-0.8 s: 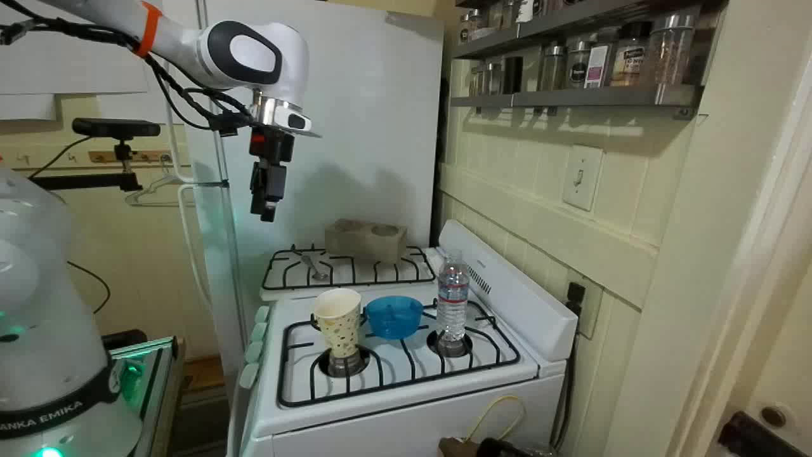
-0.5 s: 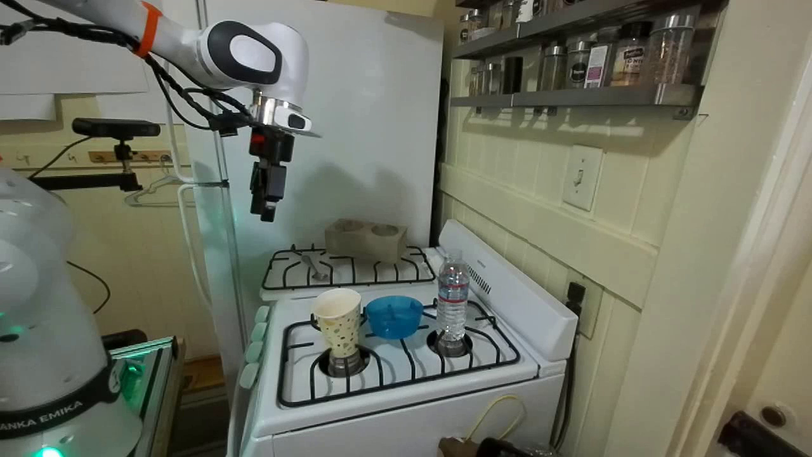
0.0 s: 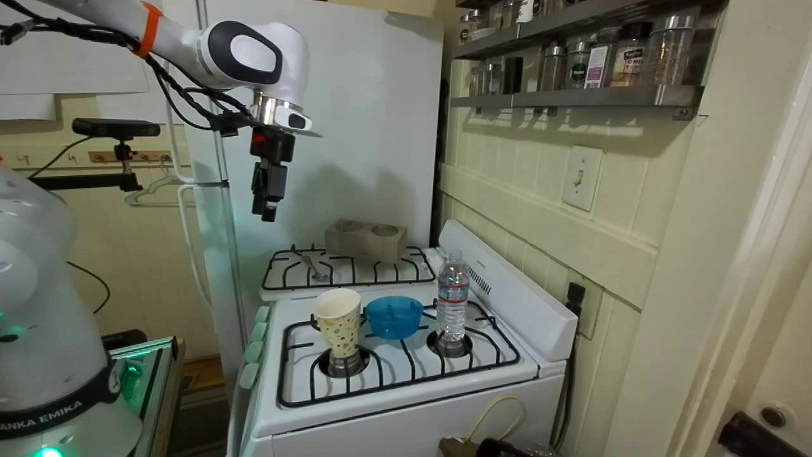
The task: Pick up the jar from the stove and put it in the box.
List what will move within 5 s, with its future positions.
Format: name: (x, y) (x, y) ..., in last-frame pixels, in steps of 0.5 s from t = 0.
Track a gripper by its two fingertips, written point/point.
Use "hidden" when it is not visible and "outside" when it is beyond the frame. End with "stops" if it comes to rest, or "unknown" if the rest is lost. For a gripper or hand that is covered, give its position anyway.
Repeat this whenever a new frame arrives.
small glass spice jar: (439, 263) (439, 263) (439, 263) (439, 263) (439, 263) (439, 263) (439, 263) (439, 263) (439, 263) (442, 261) (452, 238)
gripper: (269, 222)/(259, 216) (328, 210)/(324, 203) (378, 208)/(377, 194) (383, 206)/(380, 192) (436, 210)/(429, 194) (443, 219)/(436, 204) (452, 231)/(447, 216) (455, 257)/(447, 243) (457, 270)/(450, 257) (456, 271)/(452, 264) (461, 247)/(456, 242)

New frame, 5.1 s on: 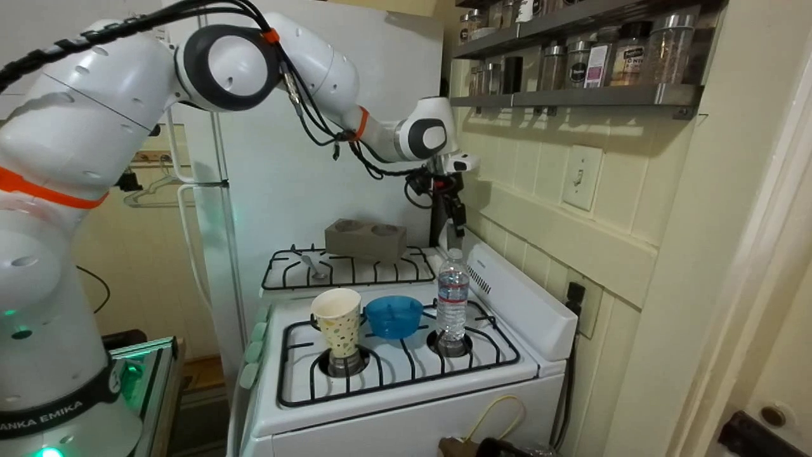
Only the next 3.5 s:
small glass spice jar: (453, 235) (420, 202) (378, 198) (381, 210) (384, 222) (385, 231) stops
gripper: (461, 239)/(456, 234) (426, 200)/(418, 194) (388, 200)/(380, 192) (387, 211)/(380, 205) (392, 221)/(385, 216) (392, 231)/(386, 225) stops

